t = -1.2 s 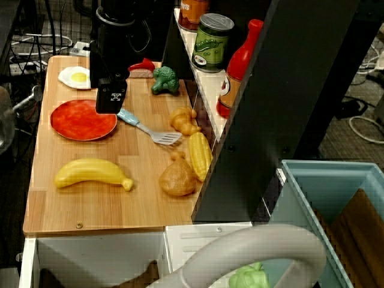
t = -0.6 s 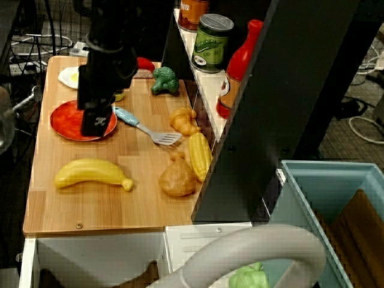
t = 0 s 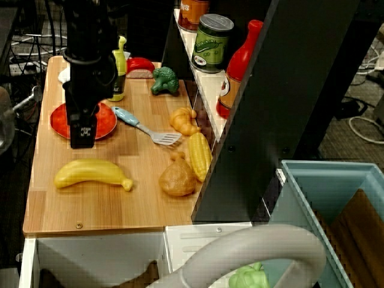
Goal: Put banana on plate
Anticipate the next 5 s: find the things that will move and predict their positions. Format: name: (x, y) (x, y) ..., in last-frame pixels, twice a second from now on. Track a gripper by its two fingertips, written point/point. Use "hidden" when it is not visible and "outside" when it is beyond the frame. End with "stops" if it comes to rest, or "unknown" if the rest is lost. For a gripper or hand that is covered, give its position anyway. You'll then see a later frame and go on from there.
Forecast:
yellow banana: (93, 172) (93, 172) (93, 172) (93, 172) (93, 172) (93, 169) (90, 155) (91, 129) (93, 89) (81, 96) (80, 113)
black robot gripper: (82, 147)/(85, 125) (94, 165)/(96, 142) (101, 172)/(103, 149) (88, 174)/(91, 151) (72, 180)/(76, 157) (75, 180)/(78, 160) (74, 165)/(76, 146) (75, 139)/(78, 121) (77, 98)/(80, 80) (66, 99)/(69, 81) (67, 100)/(71, 80)

